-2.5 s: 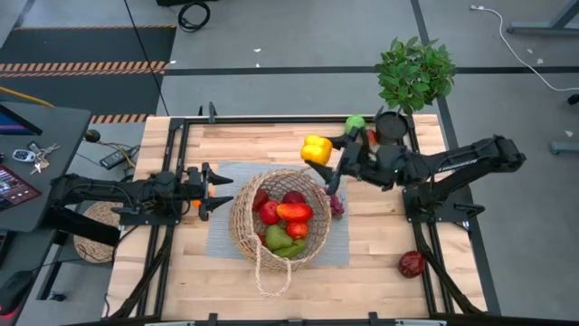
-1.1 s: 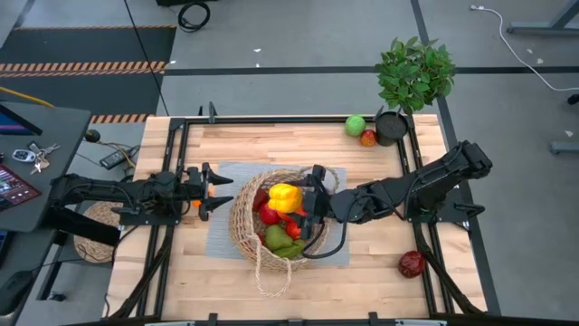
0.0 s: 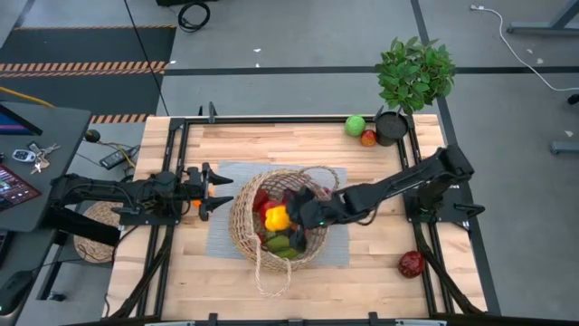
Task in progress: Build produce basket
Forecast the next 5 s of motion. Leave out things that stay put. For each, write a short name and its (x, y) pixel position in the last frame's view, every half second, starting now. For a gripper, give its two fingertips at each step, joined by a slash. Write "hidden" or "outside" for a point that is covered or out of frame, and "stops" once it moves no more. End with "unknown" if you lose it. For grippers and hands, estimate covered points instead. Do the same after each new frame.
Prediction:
yellow bell pepper: (279, 218) (287, 229) (292, 238) stops
round green fruit: (355, 125) (355, 125) (355, 125) (355, 125) hidden (355, 125) (355, 126) (346, 128) (334, 130) (323, 132) (305, 146)
robot's right gripper: (276, 230)/(281, 210) (281, 243)/(284, 220) (287, 216)/(291, 189) (315, 157)/(331, 134) (332, 122)/(353, 109) (332, 122)/(351, 111) (343, 121)/(361, 112) (345, 128)/(362, 118) (342, 135)/(356, 125) (318, 139)/(331, 127) (293, 146)/(303, 126)

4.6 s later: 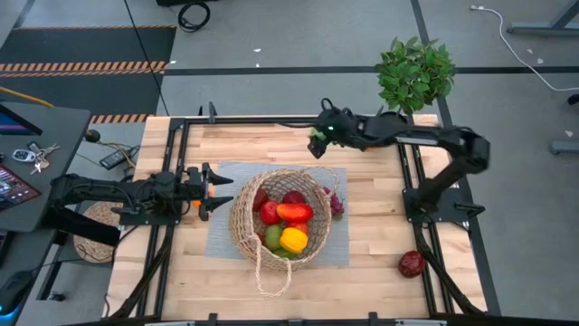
round green fruit: (320, 132) (301, 149) (284, 188) (283, 207) (282, 208) (280, 205) (278, 202) (273, 195) (270, 189) stops
robot's right gripper: (312, 137)/(325, 124) (292, 153)/(300, 131) (274, 207)/(278, 178) (278, 218)/(279, 202) (280, 230)/(282, 213) (275, 230)/(272, 210) (275, 215)/(273, 192) (275, 216)/(275, 191) (274, 215)/(275, 185) (333, 256)/(324, 225) (375, 253)/(378, 227)

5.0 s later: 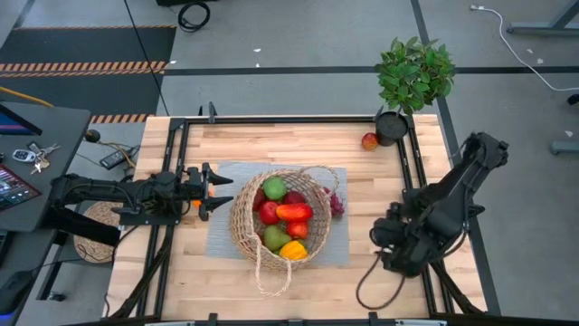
large dark red fruit: hidden hidden hidden hidden hidden hidden (390, 250) (378, 248) (361, 247) (341, 254) (312, 248)
robot's right gripper: (375, 253)/(378, 227) (395, 257)/(409, 236) (398, 269)/(415, 250) (401, 276)/(418, 258) (406, 274)/(418, 253) (405, 271)/(414, 253) (391, 266)/(399, 248) (374, 261)/(381, 241) (361, 262)/(365, 239) (346, 272)/(346, 245) (317, 264)/(316, 237)

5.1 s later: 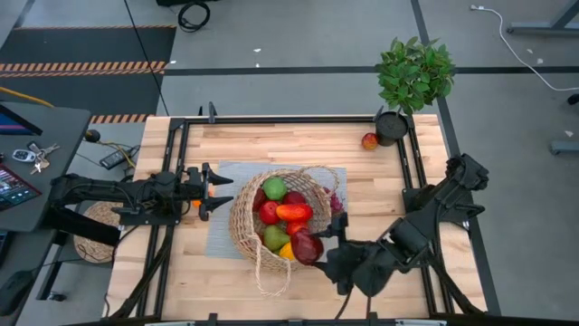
large dark red fruit: (306, 245) (301, 230) (296, 214) (291, 206) (284, 205) (276, 200) (272, 198) (268, 198) stops
robot's right gripper: (313, 263)/(311, 237) (304, 247)/(301, 222) (303, 223)/(297, 205) (301, 219)/(295, 201) (292, 218)/(285, 199) (280, 212)/(276, 191) (276, 212)/(274, 186) (299, 208)/(302, 180) (342, 175)/(351, 147) (353, 168)/(366, 148) (351, 156)/(368, 146)

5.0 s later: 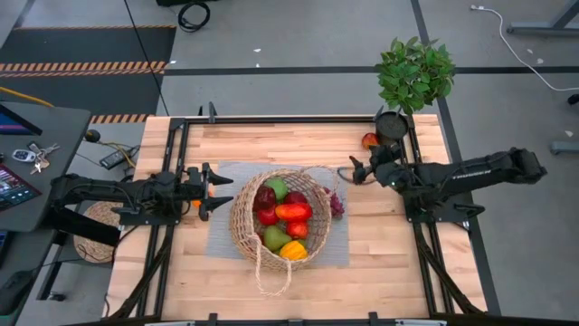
red and yellow apple: (369, 141) hidden hidden (369, 141) (369, 141) (369, 141) (366, 139) hidden (316, 108) (308, 123) (295, 148)
robot's right gripper: (351, 156)/(368, 146) (349, 140)/(367, 136) (351, 142)/(366, 131) (357, 146)/(366, 130) (372, 152)/(374, 133) (373, 152)/(374, 134) (369, 148)/(369, 135) (336, 136)/(340, 121) (306, 113)/(314, 95) (306, 136)/(311, 115) (292, 156)/(297, 138)

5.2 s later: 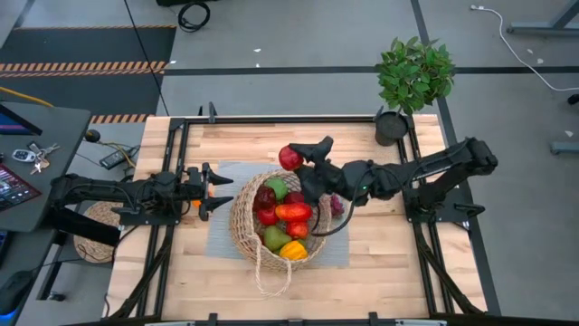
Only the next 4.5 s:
red and yellow apple: (290, 158) (288, 176) (286, 195) (292, 220) (291, 234) (297, 229) stops
robot's right gripper: (287, 159)/(290, 144) (278, 178)/(283, 157) (282, 209)/(278, 191) (289, 231)/(289, 211) (293, 239)/(291, 214) (312, 215)/(311, 187) (349, 216)/(342, 189) (369, 214)/(360, 189) (375, 215)/(366, 191) (370, 213)/(363, 191)

